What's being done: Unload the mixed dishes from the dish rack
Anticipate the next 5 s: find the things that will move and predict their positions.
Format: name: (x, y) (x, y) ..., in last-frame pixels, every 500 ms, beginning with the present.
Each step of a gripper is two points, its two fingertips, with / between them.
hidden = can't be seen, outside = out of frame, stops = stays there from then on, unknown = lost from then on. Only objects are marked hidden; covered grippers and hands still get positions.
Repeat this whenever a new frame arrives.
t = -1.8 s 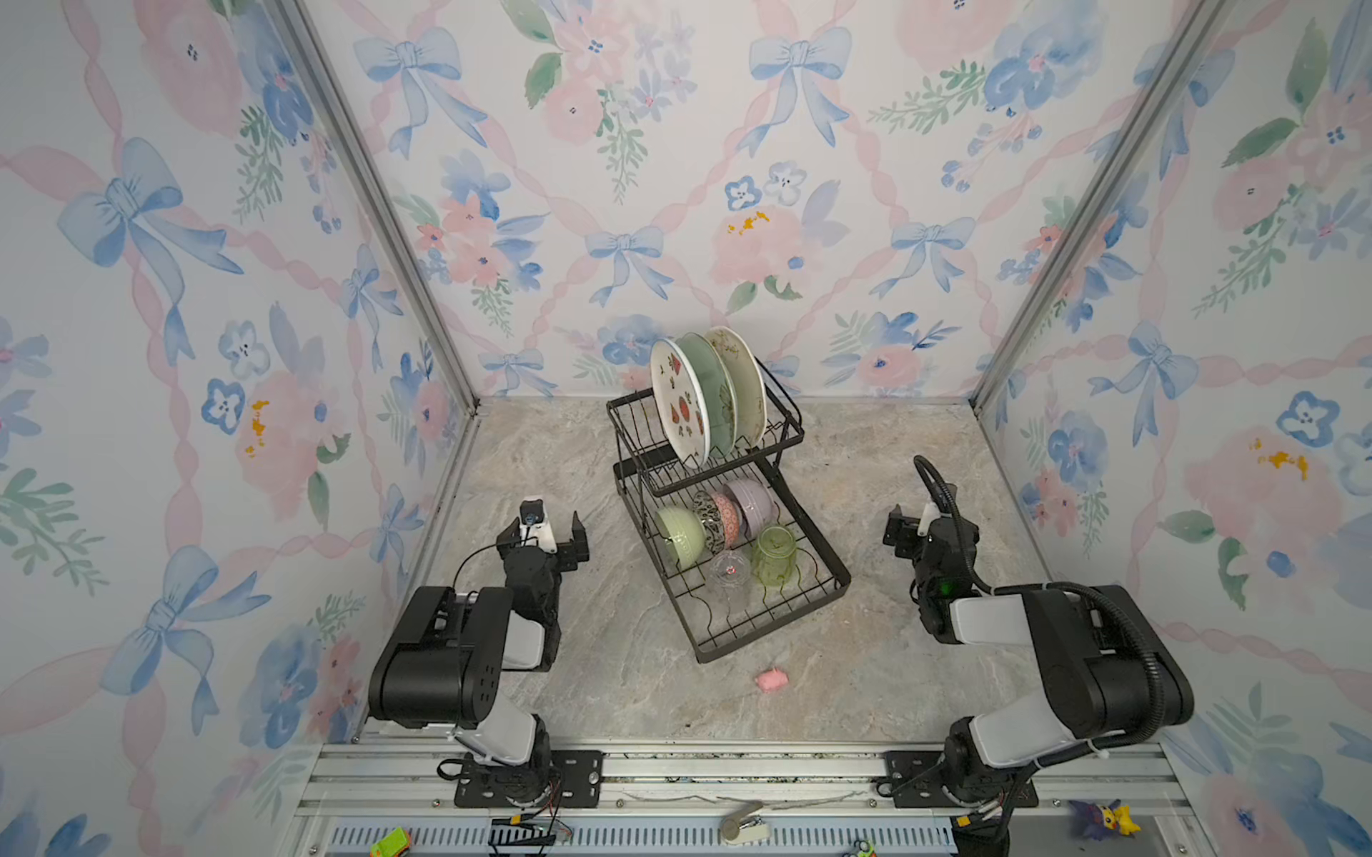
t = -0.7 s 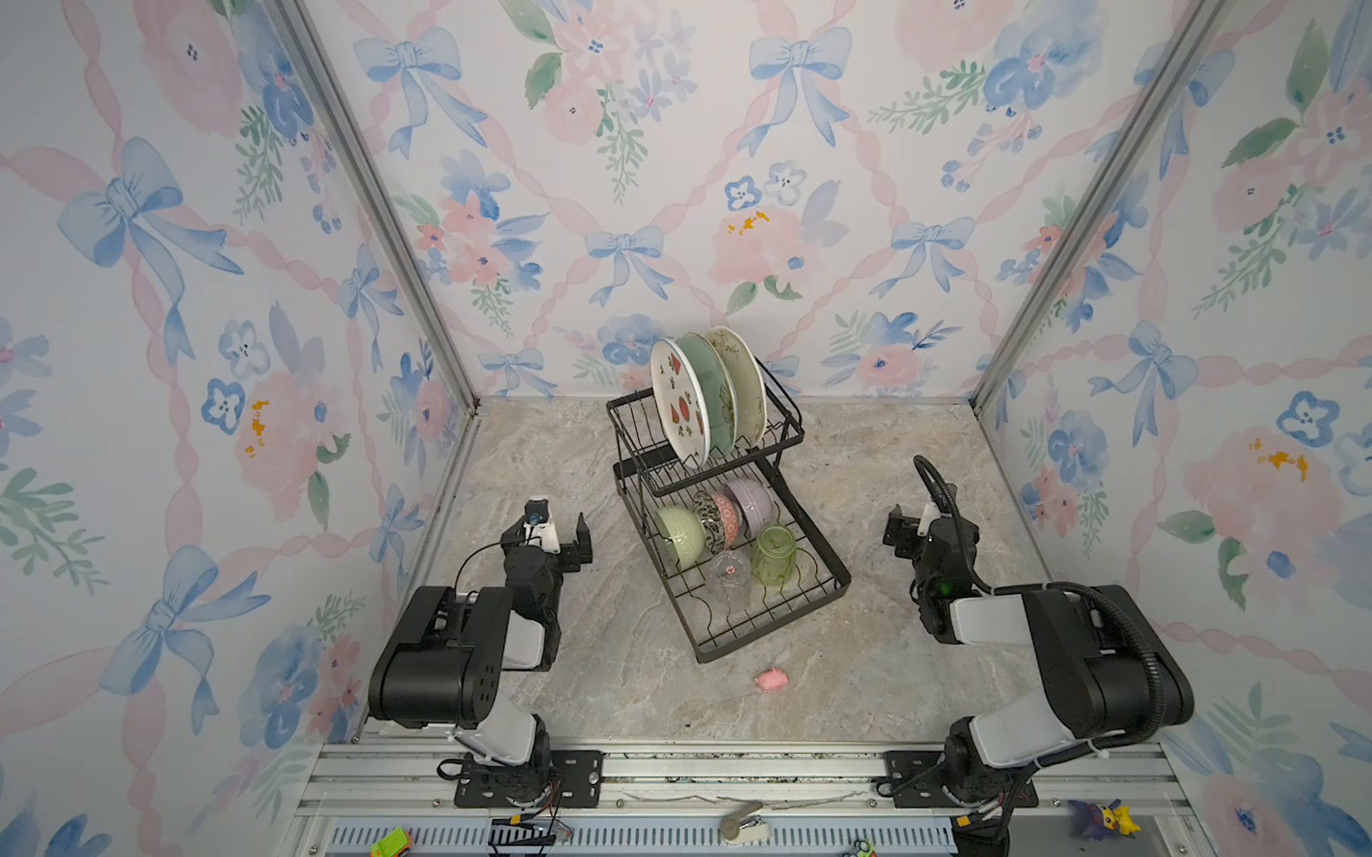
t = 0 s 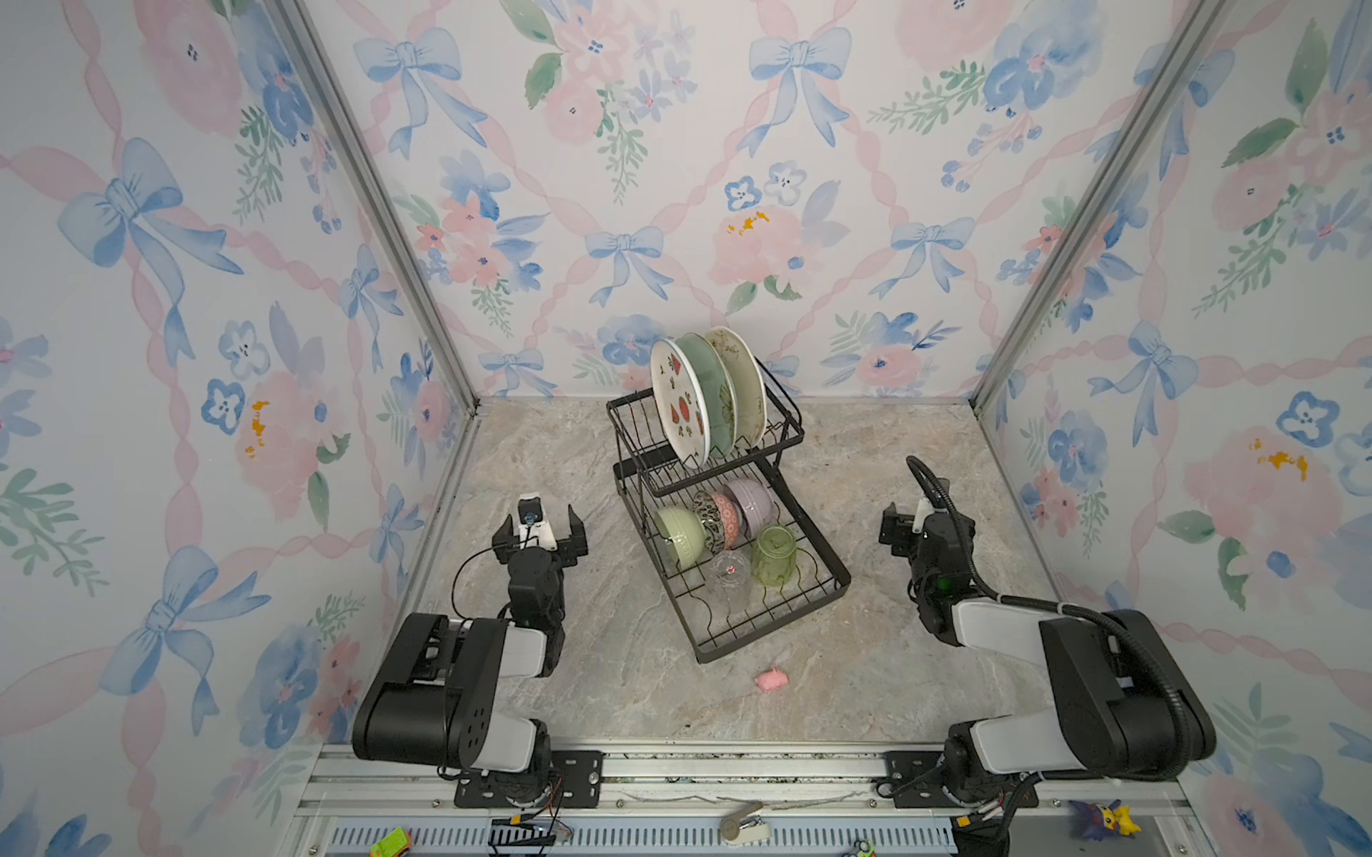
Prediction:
black wire dish rack: (725, 510) (725, 510) (725, 510) (725, 510) (725, 510) (731, 510) (747, 501) (757, 493) stops
white patterned plate: (680, 401) (680, 401) (680, 401) (680, 401) (680, 401) (689, 397) (713, 386) (731, 378) (742, 373) stops
sage green plate: (707, 392) (707, 392) (707, 392) (707, 392) (707, 392) (717, 392) (741, 384) (759, 377) (770, 373) stops
cream plate: (735, 386) (735, 386) (735, 386) (735, 386) (735, 386) (747, 386) (773, 382) (790, 378) stops
light green bowl: (680, 536) (680, 536) (680, 536) (680, 536) (680, 536) (684, 534) (696, 518) (707, 506) stops
pink bowl with patterned outside: (718, 521) (718, 521) (718, 521) (718, 521) (718, 521) (723, 521) (735, 512) (744, 504) stops
lilac bowl: (752, 508) (752, 508) (752, 508) (752, 508) (752, 508) (759, 509) (771, 505) (782, 501) stops
robot's left gripper: (514, 517)/(571, 510) (502, 504)/(560, 483) (550, 518)/(604, 500) (560, 533)/(613, 513) (559, 535)/(612, 516) (559, 534)/(612, 515) (560, 535)/(613, 516) (563, 535)/(616, 518) (570, 535)/(623, 518) (579, 531)/(631, 516) (581, 531)/(632, 516)
robot's right gripper: (892, 506)/(947, 512) (871, 477)/(927, 479) (812, 520)/(853, 514) (806, 525)/(833, 522) (805, 524)/(814, 523) (810, 528)/(814, 527) (821, 538)/(826, 538) (833, 536)/(857, 544) (834, 510)/(880, 525) (779, 515)/(824, 526) (768, 538)/(815, 546)

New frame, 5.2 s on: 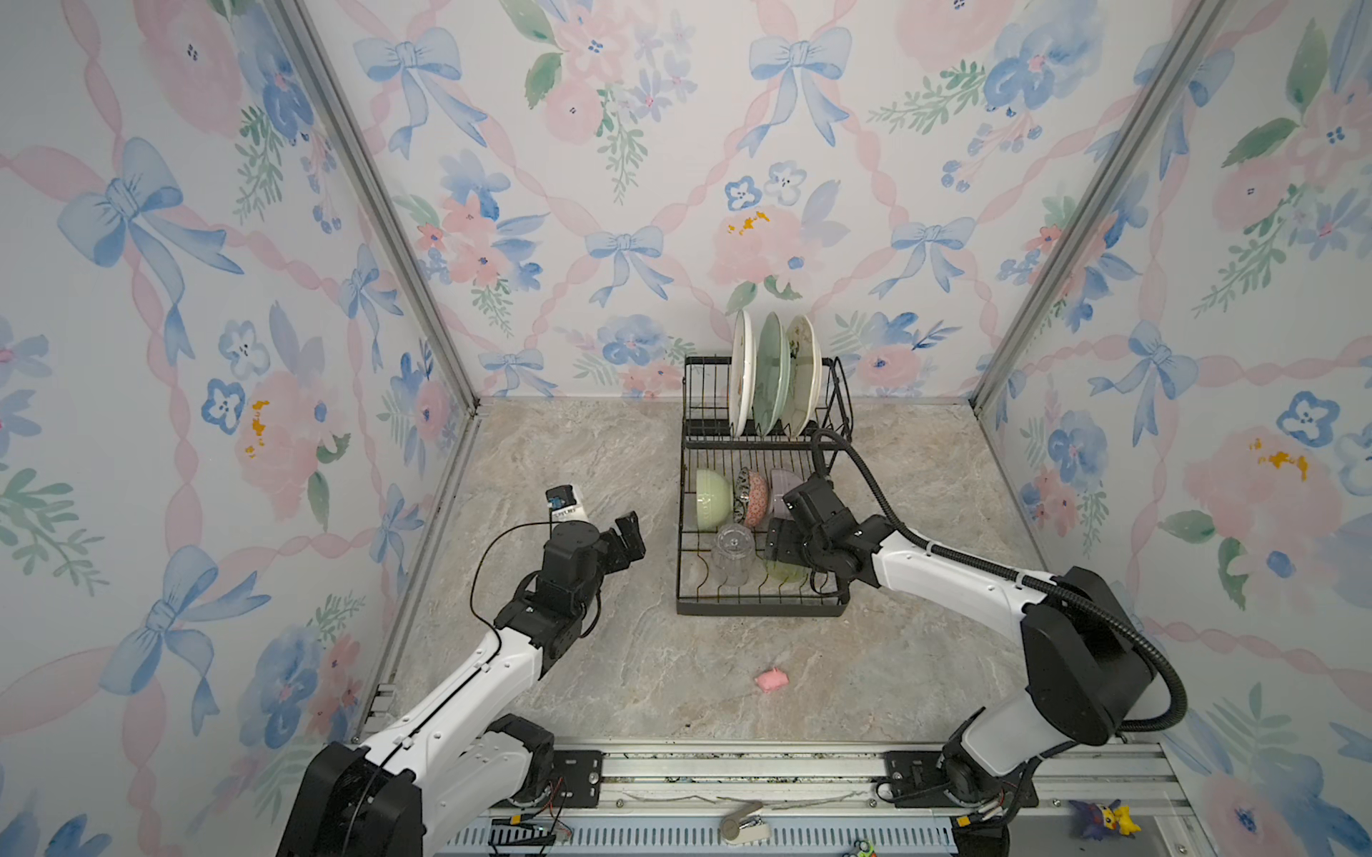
green glass cup: (787, 551) (789, 551) (793, 553) (799, 553) (796, 542) (790, 524) (792, 518) (793, 516) (787, 514) stops
robot's left gripper: (583, 532)/(634, 516) (588, 531)/(638, 516) (595, 537)/(644, 522) (603, 535)/(652, 522) (633, 532)/(679, 526) (696, 533)/(734, 538) (743, 529)/(775, 537) (758, 525)/(784, 534) (769, 526)/(789, 533) (776, 525)/(787, 529) (785, 529)/(786, 530)
robot's right gripper: (767, 540)/(814, 548) (774, 537)/(812, 546) (781, 535)/(819, 547) (791, 537)/(828, 553) (795, 526)/(827, 548) (791, 502)/(815, 527) (789, 497)/(809, 524) (790, 496)/(809, 522) (784, 494)/(800, 520) stops

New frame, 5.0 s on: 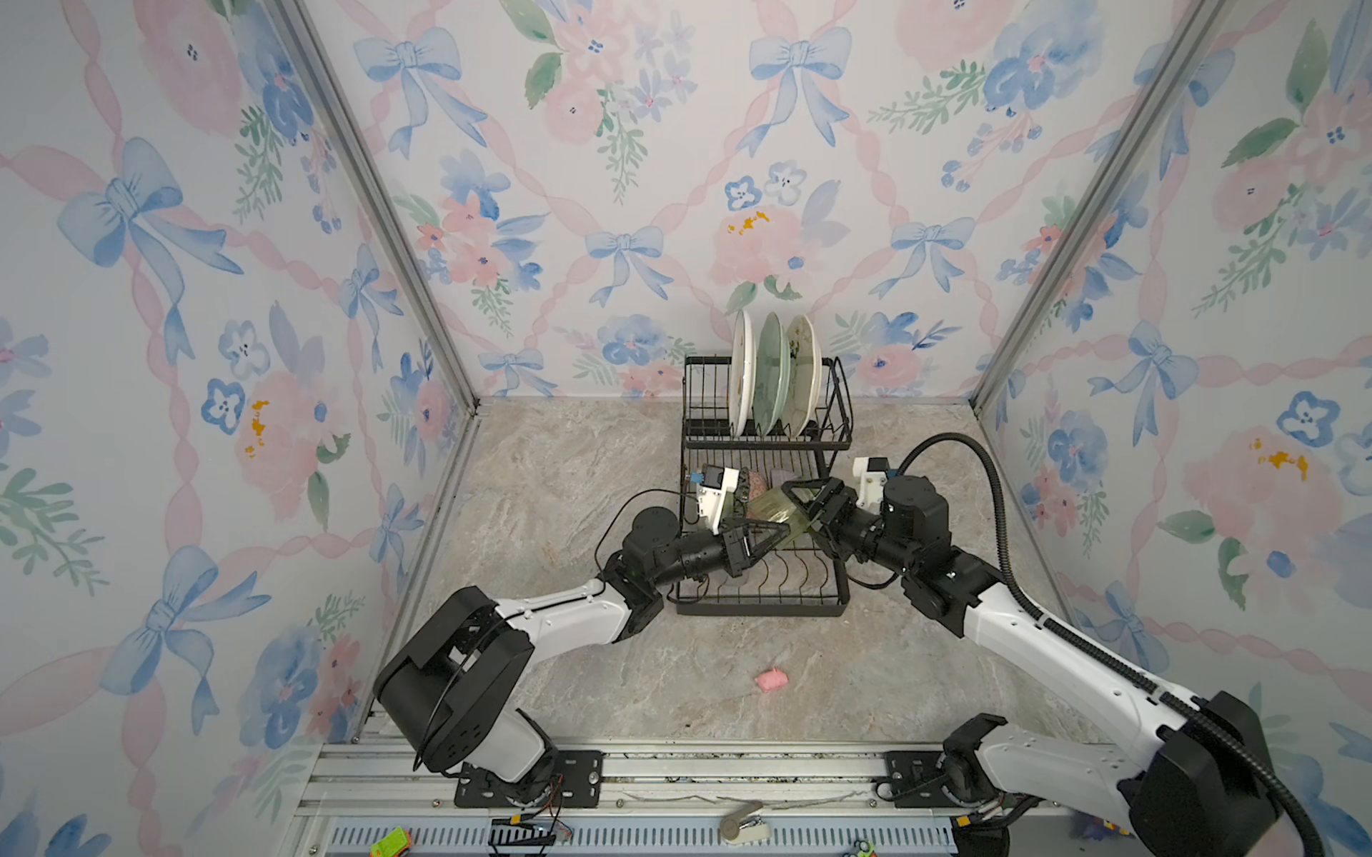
green glass cup: (780, 514) (778, 514) (755, 506) (699, 501) hidden hidden (585, 476) stops
robot's left gripper: (785, 529)/(786, 530) (784, 529)/(785, 530) (762, 522)/(763, 523) (649, 503)/(651, 503) (619, 508)/(621, 508) (608, 491)/(610, 491) (589, 467)/(624, 464) (584, 431)/(624, 428) (589, 461)/(643, 456) (579, 510)/(633, 499) (585, 520)/(636, 508)
robot's right gripper: (784, 488)/(797, 514) (786, 487)/(800, 514) (791, 497)/(818, 528) (801, 509)/(849, 522) (800, 515)/(854, 518) (810, 529)/(864, 531) (803, 537)/(856, 538) (792, 539)/(843, 539) (743, 552)/(792, 548) (707, 557)/(756, 551) (717, 544)/(753, 544)

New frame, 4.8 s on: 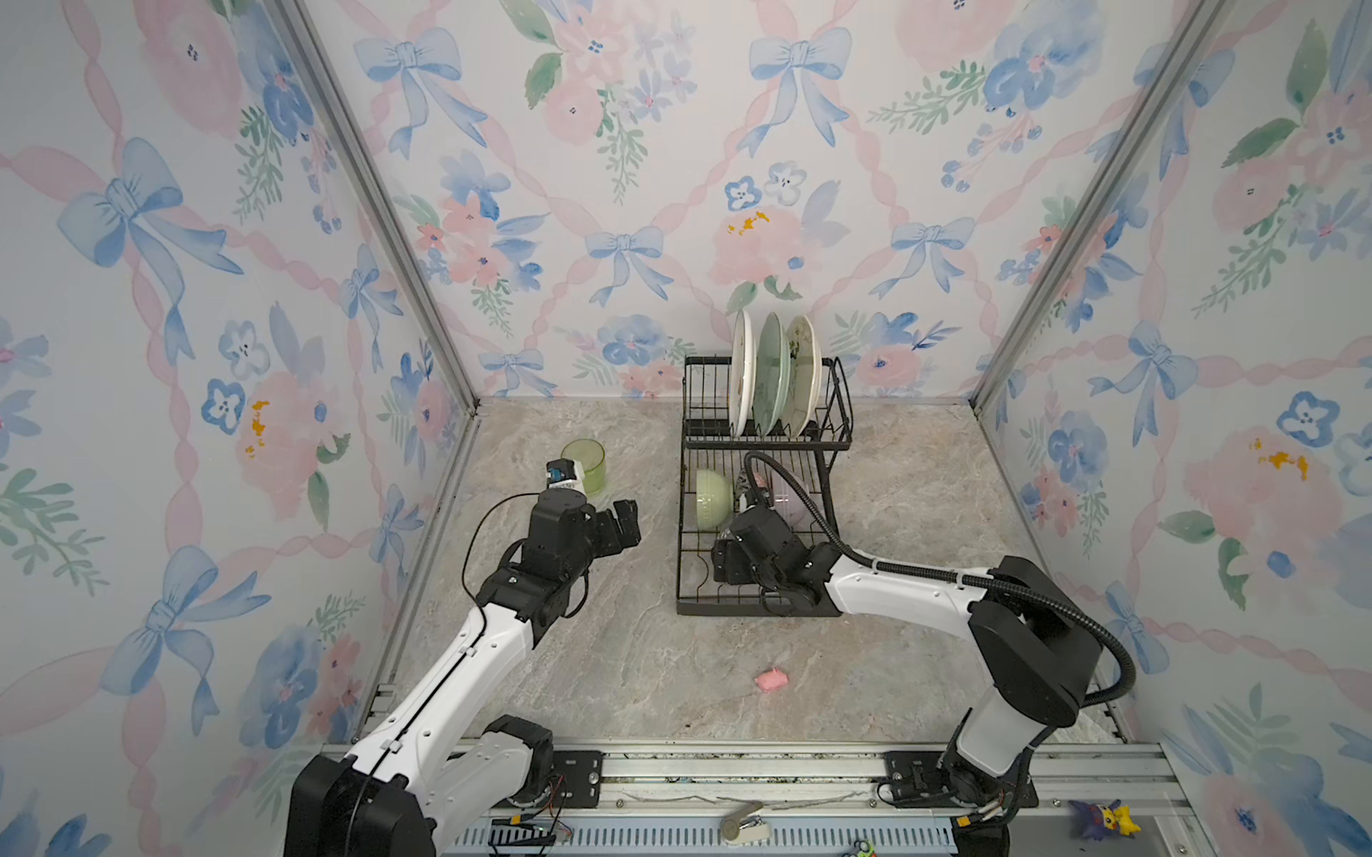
clear glass cup: (731, 553) (731, 548) (737, 531) (748, 533) (746, 529) (741, 524) (737, 520) (731, 521) hidden hidden hidden
robot's left gripper: (581, 517)/(634, 505) (593, 522)/(643, 511) (635, 530)/(674, 527) (685, 529)/(715, 534) (707, 531)/(728, 536) (725, 535)/(739, 536) (738, 531)/(742, 530) (742, 530)/(743, 530) (719, 523)/(721, 523) (584, 487)/(586, 486) (523, 466)/(526, 465)
robot's right gripper: (711, 553)/(754, 552) (721, 546)/(756, 549) (735, 525)/(766, 534) (748, 528)/(777, 540) (752, 521)/(776, 536) (749, 520)/(769, 535) (747, 514)/(764, 530) (748, 510)/(768, 532) (768, 521)/(803, 538) (793, 524)/(843, 529) (806, 531)/(859, 526)

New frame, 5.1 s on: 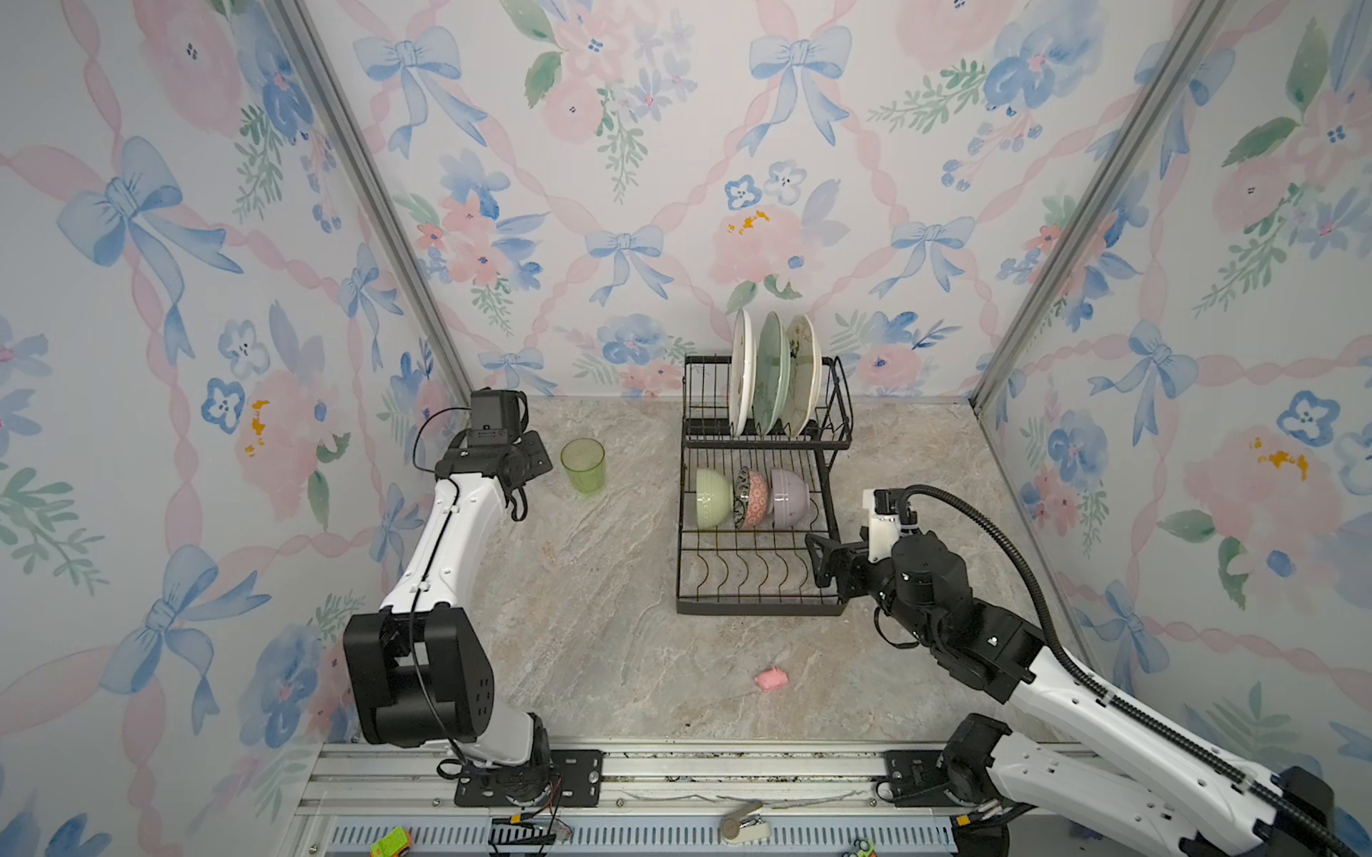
robot's left gripper: (522, 462)/(524, 461) (525, 448)/(527, 447) (531, 463)/(533, 463) (506, 439)/(556, 427) (507, 425)/(564, 410) (556, 487)/(612, 477) (582, 516)/(632, 507) (589, 510)/(639, 503) (597, 513)/(647, 507) stops
robot's right gripper: (807, 537)/(860, 531) (809, 552)/(858, 543) (806, 559)/(856, 550) (804, 559)/(854, 553) (804, 561)/(853, 555) (787, 540)/(837, 536) (769, 515)/(816, 505) stops

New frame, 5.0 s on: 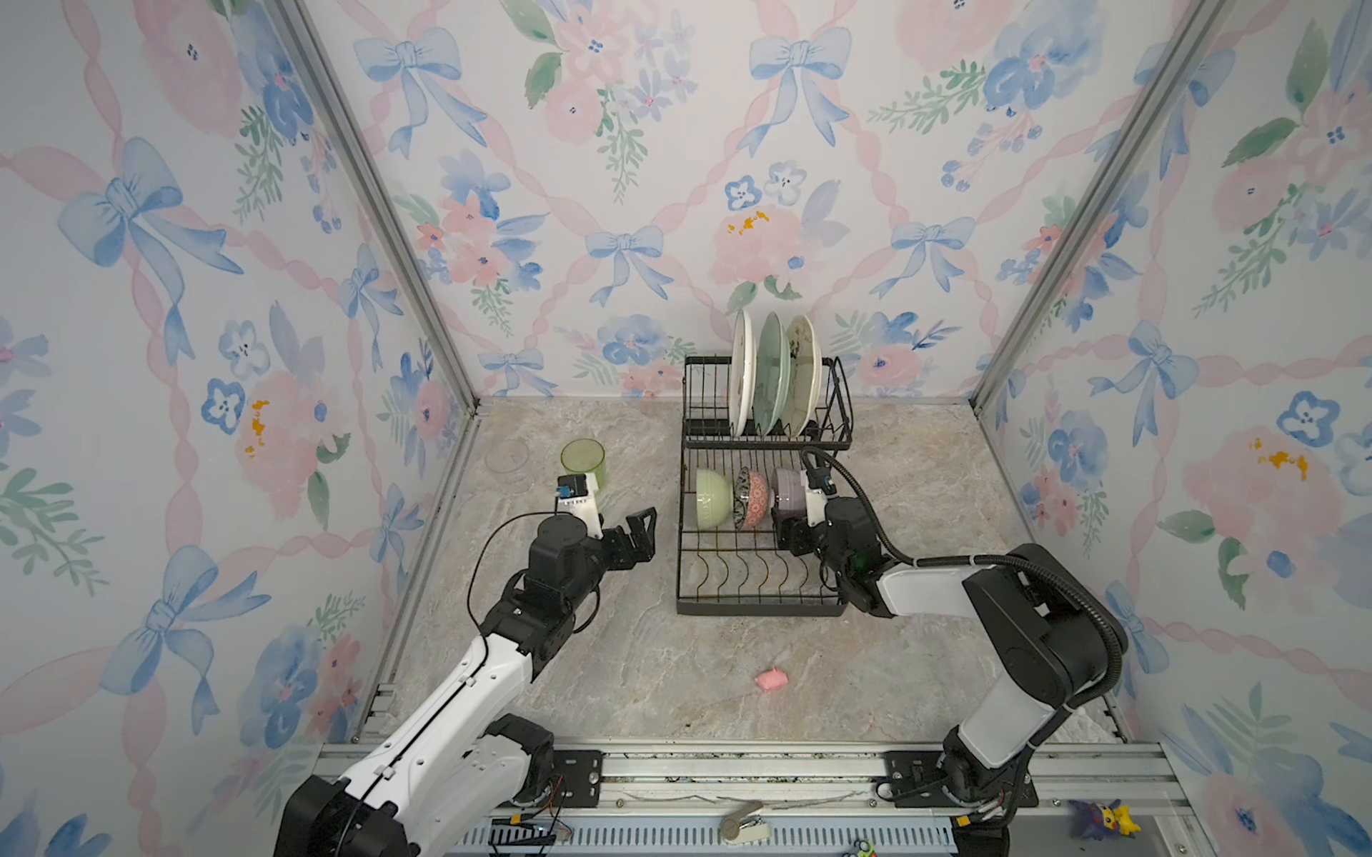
lilac bowl: (791, 499) (791, 499) (791, 499) (794, 497) (798, 498) (792, 511) (778, 519) (767, 521) (760, 526) stops
robot's left gripper: (603, 518)/(653, 513) (605, 518)/(655, 514) (606, 519)/(656, 515) (608, 519)/(658, 514) (626, 525)/(674, 521) (675, 527)/(721, 528) (705, 523)/(748, 524) (722, 527)/(754, 527) (733, 526)/(750, 526) stops
robot's right gripper: (773, 511)/(812, 502) (772, 511)/(806, 502) (771, 512)/(806, 502) (780, 511)/(816, 502) (784, 515)/(821, 506) (774, 527)/(809, 517) (766, 537)/(795, 531) (766, 537)/(789, 533) (760, 545)/(783, 538) (756, 550)/(783, 542) (746, 555)/(785, 539)

